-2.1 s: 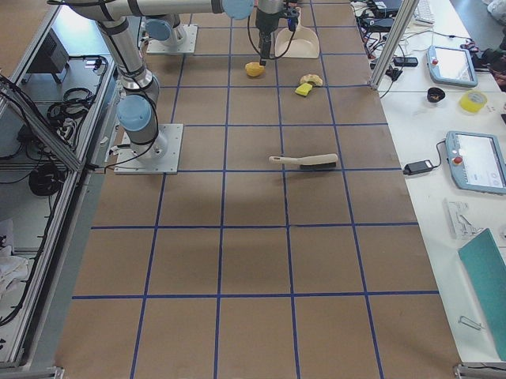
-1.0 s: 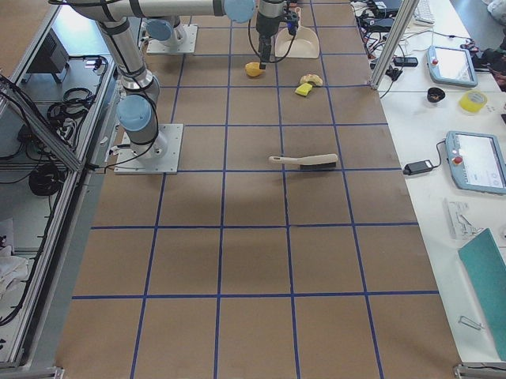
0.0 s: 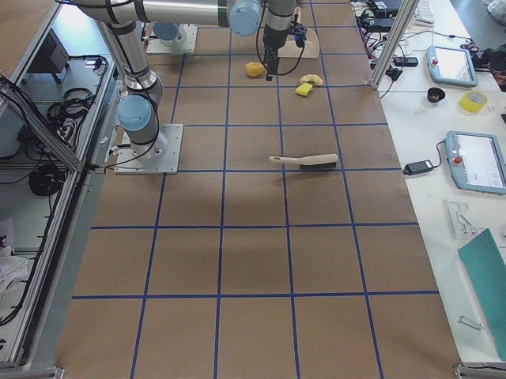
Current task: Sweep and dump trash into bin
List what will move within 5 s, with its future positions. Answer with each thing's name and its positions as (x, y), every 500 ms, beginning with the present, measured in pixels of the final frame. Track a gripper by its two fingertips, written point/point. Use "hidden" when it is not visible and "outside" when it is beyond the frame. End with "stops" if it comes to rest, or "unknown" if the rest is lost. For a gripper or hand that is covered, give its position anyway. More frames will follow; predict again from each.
beige hand brush with black bristles: (308, 162) (308, 162) (308, 162) (308, 162) (308, 162) (308, 162) (308, 162) (308, 162) (309, 161) (309, 160) (311, 149)
beige dustpan: (297, 40) (297, 40) (297, 40) (297, 40) (297, 40) (298, 40) (300, 40) (301, 40) (306, 44) (311, 47) (312, 51)
robot's left gripper: outside outside/(287, 1) outside outside (292, 8)/(306, 7) (291, 13)/(305, 13) (292, 16)/(305, 16) (296, 18)/(302, 17) (300, 16)/(306, 16) (304, 21)/(310, 21) (303, 25)/(309, 24)
robot's right gripper: (266, 64)/(268, 80) (269, 82)/(271, 98) (274, 111)/(277, 128) (284, 139)/(288, 157) (286, 152)/(290, 169) (282, 154)/(285, 171) (277, 158)/(280, 170) (279, 156)/(281, 168) (278, 157)/(280, 168) (279, 161)/(280, 166) (284, 156)/(285, 161)

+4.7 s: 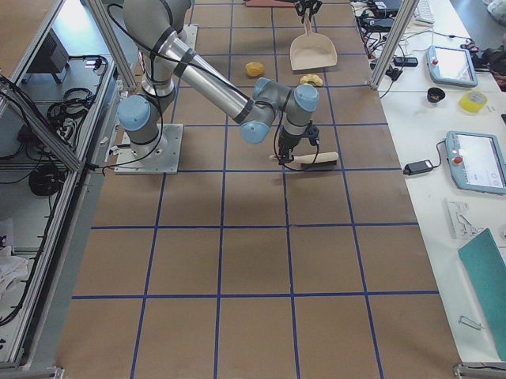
beige hand brush with black bristles: (309, 159) (313, 140) (316, 121) (317, 105) (308, 96) (299, 88) (298, 81) (298, 74) (297, 68) (284, 73) (269, 79)
beige dustpan: (313, 49) (311, 52) (310, 56) (308, 59) (307, 60) (307, 61) (305, 62) (303, 63) (301, 65) (292, 55) (282, 44)
yellow sponge: hidden hidden hidden (304, 88) (303, 84) (303, 80) (302, 75) (302, 70) (301, 64) (290, 56) (279, 46)
pale croissant: (311, 80) (311, 80) (311, 80) (311, 80) (309, 78) (308, 77) (307, 73) (306, 68) (305, 63) (296, 54) (285, 44)
robot's left gripper: (304, 24)/(310, 23) (303, 25)/(309, 24) (301, 29)/(307, 28) (301, 31)/(307, 31) (301, 33)/(307, 33) (301, 34)/(308, 33) (302, 35)/(308, 35) (302, 40)/(308, 41) (301, 41)/(307, 42) (300, 30)/(307, 31) (289, 14)/(295, 14)
robot's right gripper: (280, 160)/(281, 165) (289, 146)/(290, 151) (294, 120)/(294, 124) (289, 101)/(289, 105) (279, 92)/(279, 96) (273, 85)/(273, 88) (273, 70)/(273, 74) (275, 67)/(275, 71) (272, 63)/(272, 67) (270, 68)/(270, 72) (243, 72)/(243, 75)

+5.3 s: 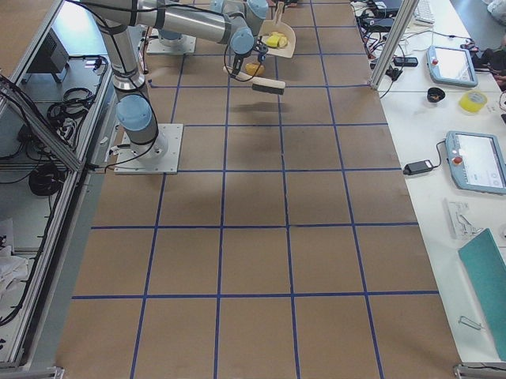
beige hand brush with black bristles: (260, 83) (254, 81) (250, 79) (248, 72) (250, 65) (256, 57) (257, 55) (258, 52) (261, 51) (273, 56) (296, 81)
beige dustpan: (276, 37) (270, 41) (265, 45) (264, 50) (261, 54) (258, 56) (261, 52) (264, 48) (269, 41) (280, 21) (284, 10)
yellow sponge: (272, 41) (269, 46) (266, 50) (265, 54) (264, 56) hidden hidden hidden (270, 42) (280, 28) hidden
pale croissant: (279, 39) (275, 42) (271, 46) (270, 51) (269, 54) hidden hidden hidden hidden (287, 25) hidden
orange bread roll: (255, 69) (255, 69) (255, 68) (257, 63) (262, 56) (273, 46) (274, 43) (276, 41) (279, 35) (289, 17) hidden
robot's left gripper: (277, 13)/(284, 14) (265, 16)/(271, 17) (264, 20)/(270, 20) (262, 24)/(268, 24) (256, 30)/(262, 30) (257, 33)/(263, 33) (261, 32)/(267, 33) (263, 30)/(269, 31) (270, 21)/(276, 22) (276, 3)/(282, 3) outside
robot's right gripper: (234, 74)/(233, 77) (226, 70)/(225, 73) (225, 71)/(224, 75) (224, 68)/(223, 71) (227, 57)/(226, 60) (232, 51)/(231, 54) (230, 46)/(229, 49) (230, 48)/(229, 51) (231, 46)/(231, 50) (243, 52)/(243, 55) (265, 78)/(265, 83)

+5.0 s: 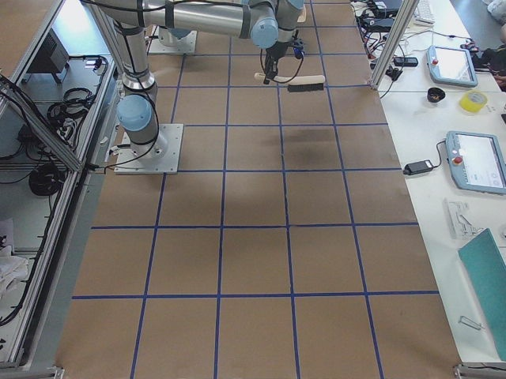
beige hand brush with black bristles: (296, 81) (306, 103) (310, 118) (313, 131) (314, 142) (312, 148) (310, 153) (309, 155) (308, 155) stops
robot's right gripper: (265, 79)/(265, 83) (275, 103)/(276, 107) (283, 125)/(284, 130) (285, 135)/(286, 139) (283, 143)/(284, 148) (281, 147)/(281, 152) (280, 149)/(280, 154) (280, 149)/(280, 154) (280, 150)/(280, 154) (278, 152)/(278, 156) (277, 152)/(277, 157)

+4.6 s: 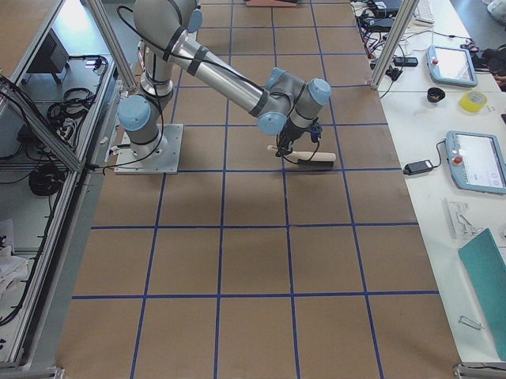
beige dustpan: hidden hidden hidden hidden (309, 6) (308, 18) (307, 31) (305, 34) (302, 37) (300, 39) (299, 40)
robot's left gripper: outside outside outside outside outside outside (305, 6)/(310, 7) (303, 10)/(308, 11) (298, 12)/(304, 13) (295, 16)/(300, 16) (292, 16)/(301, 17)
robot's right gripper: (277, 152)/(277, 157) (277, 151)/(277, 159) (276, 147)/(277, 161) (281, 146)/(282, 162) (287, 135)/(288, 152) (284, 106)/(285, 124) (286, 77)/(289, 94) (284, 62)/(285, 79) (282, 56)/(283, 72) stops

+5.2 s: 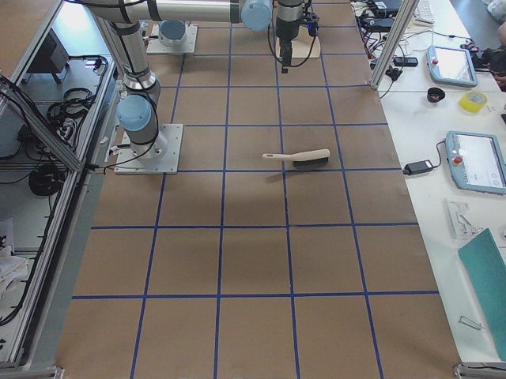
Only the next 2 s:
robot's left gripper: (291, 15)/(302, 16) outside outside outside outside

